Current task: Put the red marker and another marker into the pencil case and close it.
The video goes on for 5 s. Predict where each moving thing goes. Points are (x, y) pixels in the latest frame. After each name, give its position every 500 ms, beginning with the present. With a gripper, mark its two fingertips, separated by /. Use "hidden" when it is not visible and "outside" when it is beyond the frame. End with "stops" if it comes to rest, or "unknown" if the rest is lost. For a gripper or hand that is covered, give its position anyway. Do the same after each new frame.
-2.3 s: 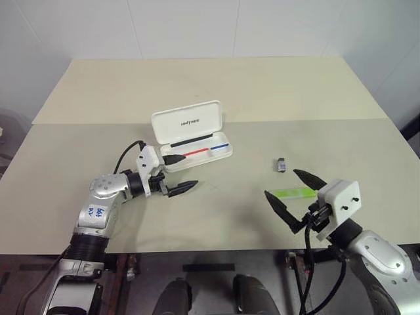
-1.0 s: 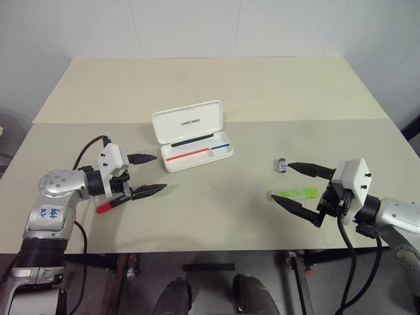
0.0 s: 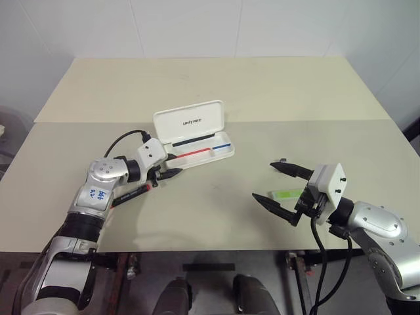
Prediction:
white pencil case: (193, 136) (193, 136) (194, 135) (205, 145) (216, 160) (220, 164) (219, 164) (216, 164) stops
black marker with red cap: (125, 198) (125, 198) (127, 196) (129, 195) hidden hidden (128, 195) (126, 197) (126, 197) (128, 195) (135, 192)
left gripper: (177, 157)/(183, 169) (186, 160)/(191, 172) (189, 162)/(193, 168) (194, 174)/(197, 179) (200, 189)/(202, 193) (209, 192)/(209, 205) (212, 186)/(212, 214) (189, 172)/(195, 201) (164, 169)/(171, 195) (148, 178)/(154, 194) (144, 183)/(148, 190)
right gripper: (270, 164)/(252, 194) (271, 162)/(253, 191) (271, 158)/(252, 187) (271, 155)/(251, 184) (269, 154)/(250, 184) (268, 157)/(248, 186) (265, 159)/(246, 188) (260, 161)/(241, 190) (256, 162)/(239, 191) stops

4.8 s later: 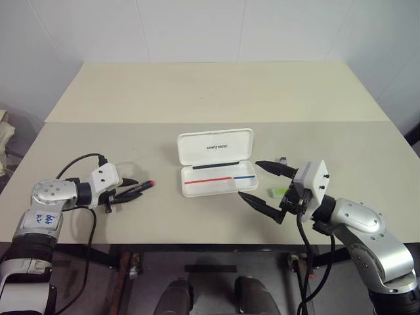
black marker with red cap: (129, 194) (152, 186) (182, 178) (212, 169) (216, 171) (217, 169) (217, 169) (216, 169) (214, 169) stops
green highlighter: (293, 190) (293, 190) (293, 190) (293, 190) (293, 190) (293, 190) (293, 190) (290, 189) (283, 184) (277, 179) (243, 178)
left gripper: (139, 182)/(143, 194) (162, 178)/(166, 186) (192, 171)/(196, 179) (222, 163)/(225, 171) (237, 161)/(230, 178) (238, 163)/(237, 195) (209, 159)/(210, 191) (184, 158)/(187, 189) (178, 159)/(181, 190) (172, 161)/(175, 191) (167, 168)/(170, 198)
right gripper: (255, 162)/(238, 192) (258, 162)/(240, 190) (261, 162)/(241, 190) (263, 162)/(241, 189) (265, 162)/(242, 188) (276, 161)/(257, 191) (294, 166)/(285, 196) (297, 170)/(295, 197) (291, 171)/(291, 192) (285, 172)/(286, 187) (251, 171)/(253, 184)

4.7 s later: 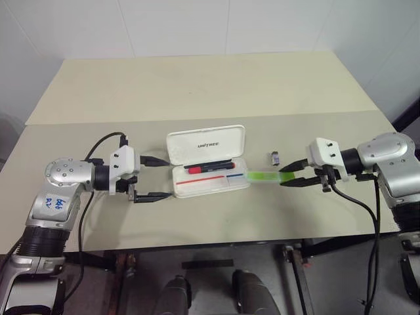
green highlighter: (270, 177) (225, 179) (204, 182) stops
small eraser in dark sleeve: (275, 158) hidden hidden (275, 158) (275, 158) (275, 158) (275, 158) (275, 158) (274, 157) (264, 160) (246, 169)
left gripper: (170, 163)/(173, 194) (165, 172)/(169, 201) (164, 178)/(169, 206) (165, 178)/(170, 206) (170, 177)/(176, 205) (178, 171)/(184, 199) (185, 163)/(191, 192) (187, 162)/(194, 190) stops
right gripper: (279, 171)/(280, 184) (233, 172)/(235, 184) (209, 169)/(213, 186) (199, 150)/(204, 179) (240, 133)/(231, 159) (294, 134)/(267, 148) (296, 150)/(270, 156) (284, 154)/(268, 158) (277, 154)/(268, 157) (263, 157)/(258, 161) (242, 165)/(240, 172)

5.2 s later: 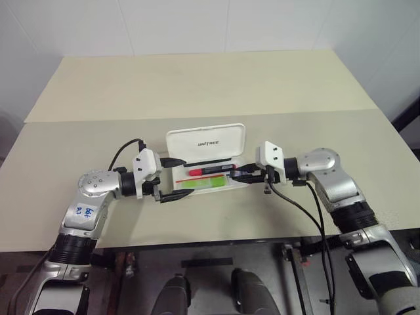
white pencil case: (209, 161) (209, 161) (209, 161) (212, 160) (213, 161) (214, 162) (215, 167) (217, 175) stops
small eraser in dark sleeve: (238, 173) (238, 175) (240, 177) (243, 177) (244, 177) (245, 177) (245, 177) hidden hidden hidden hidden
left gripper: (186, 162)/(194, 190) (186, 163)/(194, 191) (183, 162)/(191, 188) (173, 156)/(180, 174) (177, 143)/(181, 155) (181, 131)/(183, 136) (192, 141)/(193, 143) (210, 167)/(211, 170) (216, 167)/(217, 170) (218, 154)/(219, 161) (167, 157)/(175, 184)
right gripper: (234, 169)/(232, 179) (231, 167)/(230, 180) (233, 156)/(234, 185) (268, 162)/(263, 193) (271, 158)/(264, 188) (273, 153)/(265, 184) (273, 153)/(264, 184) (274, 155)/(261, 185) (270, 155)/(255, 184) (265, 154)/(249, 184) (279, 152)/(263, 180)

